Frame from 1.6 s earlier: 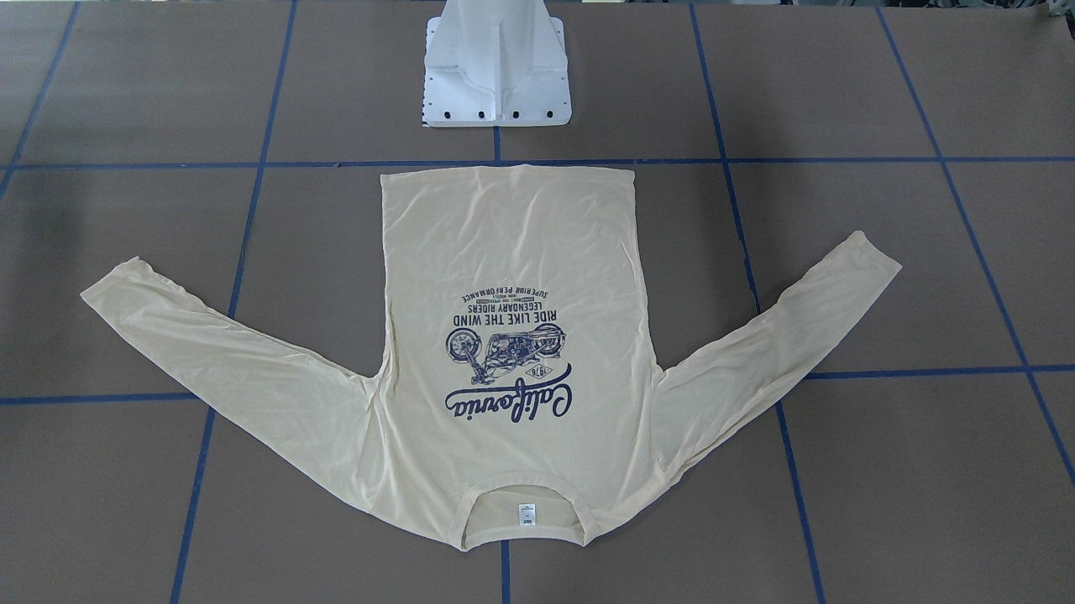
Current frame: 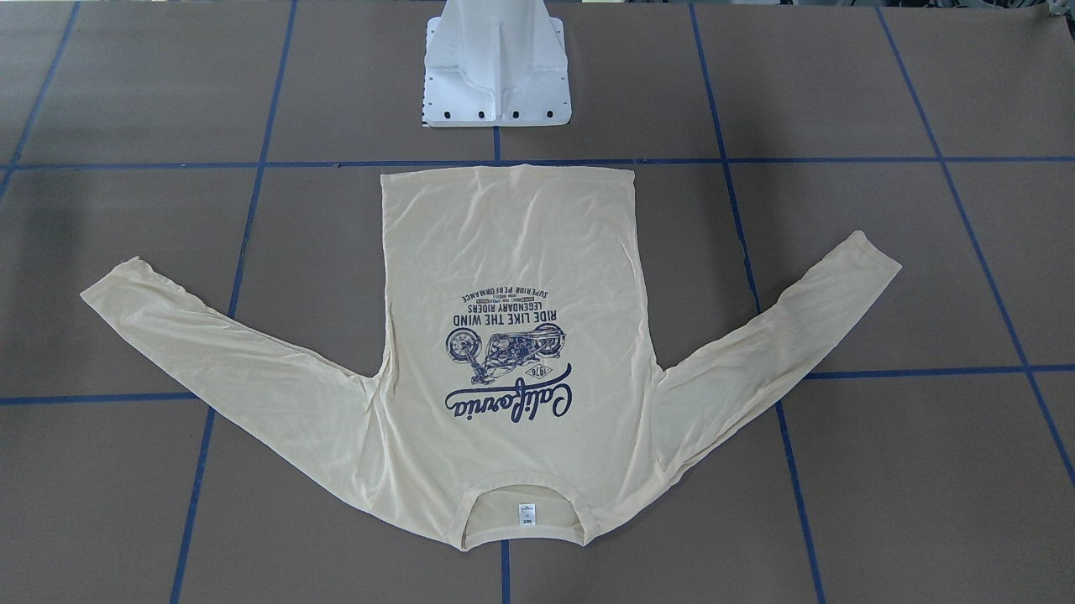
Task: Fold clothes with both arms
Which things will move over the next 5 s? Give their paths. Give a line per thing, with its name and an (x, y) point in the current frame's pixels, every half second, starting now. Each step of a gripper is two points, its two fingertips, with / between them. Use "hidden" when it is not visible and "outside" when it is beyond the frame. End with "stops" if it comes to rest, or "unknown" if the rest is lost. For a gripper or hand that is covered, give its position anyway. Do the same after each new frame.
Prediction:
robot's right gripper: outside outside (40, 276)/outside (129, 296)/(79, 290) (125, 297)/(81, 287) (114, 294)/(76, 284) (111, 295)/(77, 286) (108, 298)/(74, 288) (104, 299)/(75, 291) stops

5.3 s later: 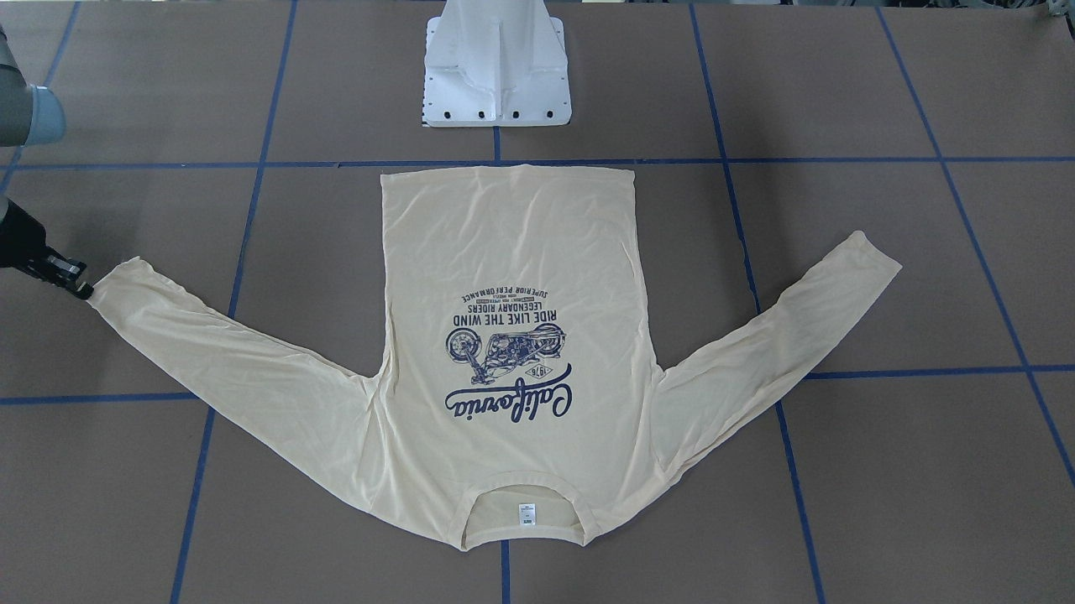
cream long-sleeved shirt: (502, 356) (502, 356) (510, 358) (519, 360) (528, 361) (536, 361) stops
robot's left gripper: outside outside outside outside outside outside outside outside outside outside/(1029, 212) (1016, 257)/(960, 239)
robot's right gripper: (90, 295)/(90, 295) (100, 279)/(100, 279) (175, 295)/(175, 295) (308, 332)/(308, 332) (436, 373)/(436, 373) (554, 390)/(554, 390) (628, 356)/(628, 356) (641, 337)/(640, 337) (676, 338)/(633, 343) (627, 314)/(555, 317) (443, 299)/(383, 293)

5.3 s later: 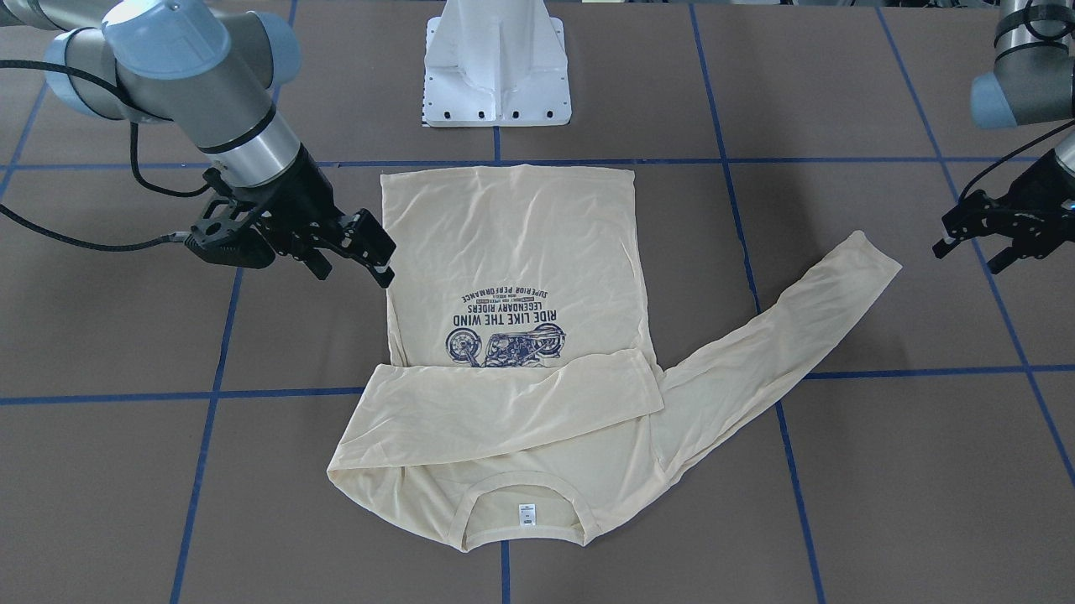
cream long-sleeved shirt: (541, 361) (541, 361) (541, 361) (541, 361) (541, 361) (541, 361) (541, 361) (538, 361) (532, 362) (524, 364) (517, 366)
robot's left gripper: (988, 270)/(937, 255) (945, 271)/(903, 259) (918, 276)/(883, 266) (913, 275)/(884, 267) (913, 275)/(886, 267) (909, 273)/(887, 267) (893, 267)/(893, 267) (869, 249)/(869, 249) (819, 260)/(819, 260) (721, 309)/(721, 309) (590, 306)/(590, 306)
robot's right gripper: (389, 283)/(331, 277) (365, 276)/(310, 268) (364, 278)/(309, 270) (367, 279)/(311, 271) (369, 280)/(313, 272) (370, 280)/(314, 272) (371, 280)/(316, 271) (371, 280)/(315, 271) (356, 286)/(301, 276) (322, 299)/(269, 286) (236, 324)/(184, 306)

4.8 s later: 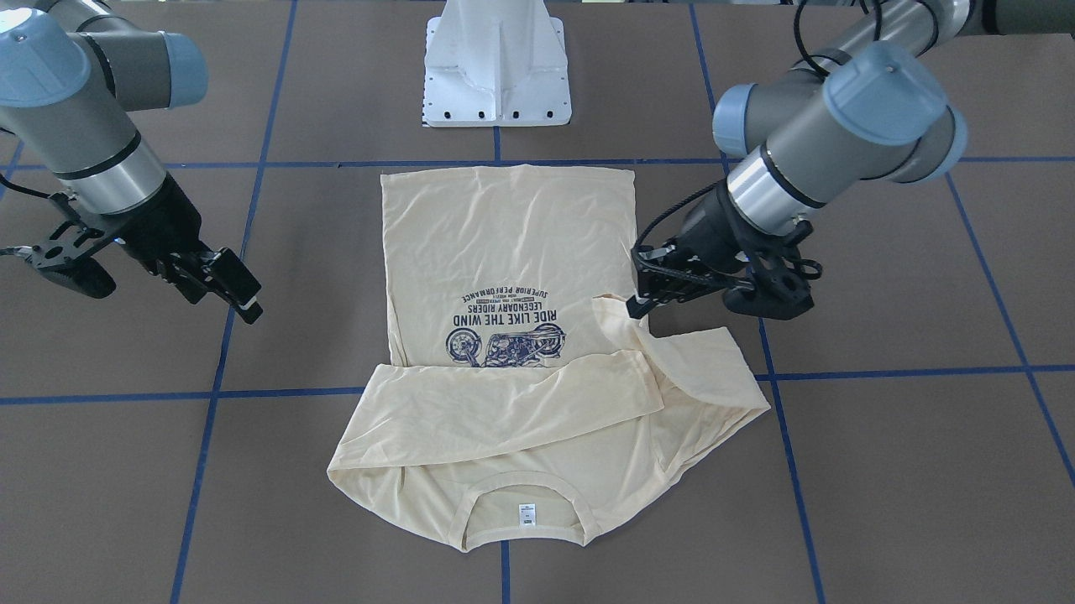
robot's left gripper: (634, 312)/(634, 312) (501, 291)/(501, 291) (442, 278)/(442, 278) (422, 276)/(422, 276) (410, 272)/(409, 271) (403, 270)/(399, 269) (415, 269)/(374, 257) (468, 247)/(420, 231) (555, 236)/(511, 218) (615, 232)/(573, 215) (623, 225)/(579, 207)
robot's right gripper: (258, 318)/(206, 300) (219, 335)/(167, 315) (219, 337)/(166, 317) (220, 337)/(168, 317) (221, 337)/(169, 317) (222, 337)/(170, 317) (225, 337)/(174, 317) (273, 322)/(225, 300) (349, 249)/(308, 229) (399, 181)/(363, 168) (402, 186)/(368, 172)

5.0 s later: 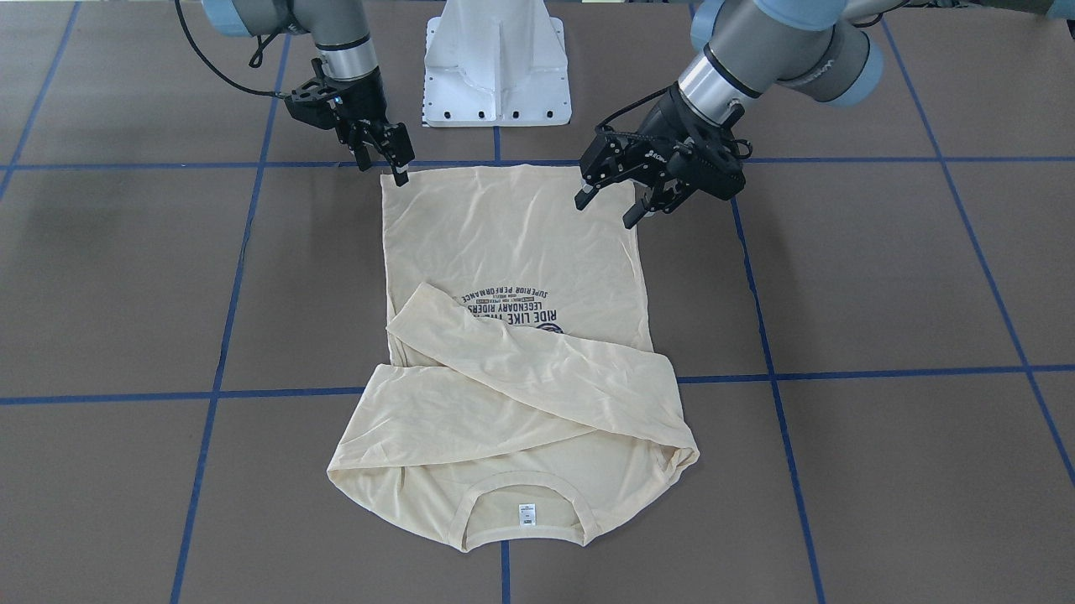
robot's left gripper: (623, 225)/(579, 207) (623, 225)/(579, 207) (622, 224)/(578, 206) (623, 224)/(577, 206) (623, 224)/(577, 206) (637, 224)/(593, 210) (666, 203)/(627, 202) (637, 180)/(604, 184) (632, 180)/(602, 184) (628, 176)/(601, 179) (626, 172)/(600, 175)
robot's right gripper: (402, 185)/(368, 172) (402, 187)/(371, 174) (402, 185)/(373, 173) (400, 185)/(376, 175) (389, 181)/(389, 181) (381, 176)/(381, 176) (373, 167)/(373, 167) stops

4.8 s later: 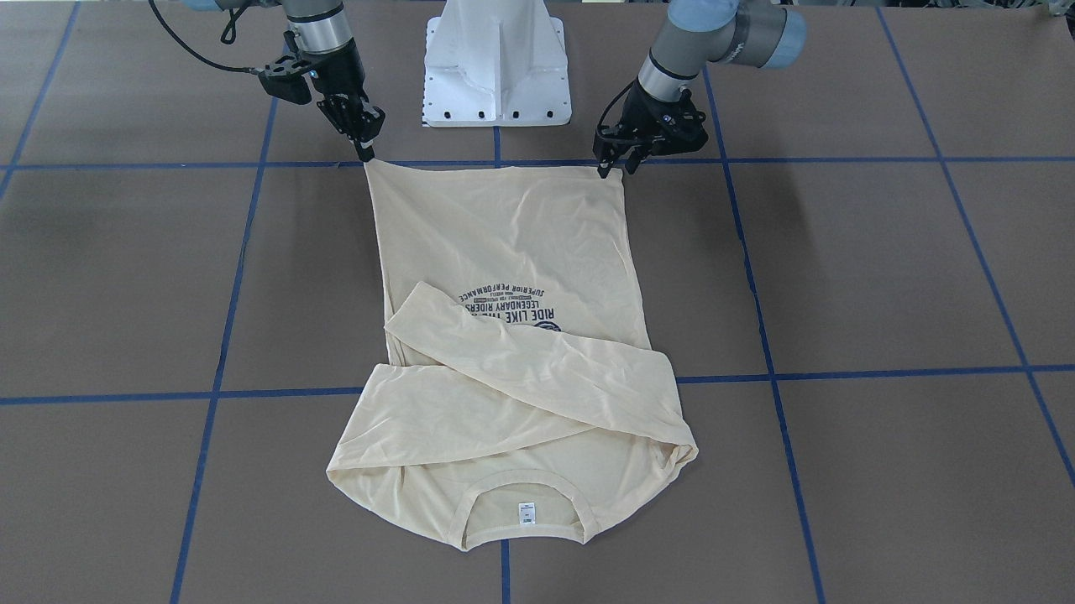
cream long-sleeved shirt: (507, 362) (507, 362) (504, 351) (497, 331) (490, 310) (490, 318) (490, 328) (490, 343) (489, 357) (489, 370) (491, 373)
robot's left gripper: (627, 173)/(601, 177) (623, 170)/(601, 174) (611, 171)/(611, 171) (611, 154)/(611, 154) (616, 120)/(616, 120) (605, 109)/(605, 109) (613, 177)/(612, 177) (643, 219)/(642, 219) (655, 239)/(654, 239) (663, 306)/(663, 306) (670, 351)/(669, 351)
robot's right gripper: (369, 161)/(369, 161) (368, 162)/(368, 162) (367, 162)/(367, 162) (367, 156)/(367, 156) (356, 117)/(356, 117) (349, 117)/(349, 117) (342, 186)/(342, 186) (286, 227)/(286, 227) (293, 278)/(293, 278) (297, 325)/(297, 325) (289, 372)/(289, 372)

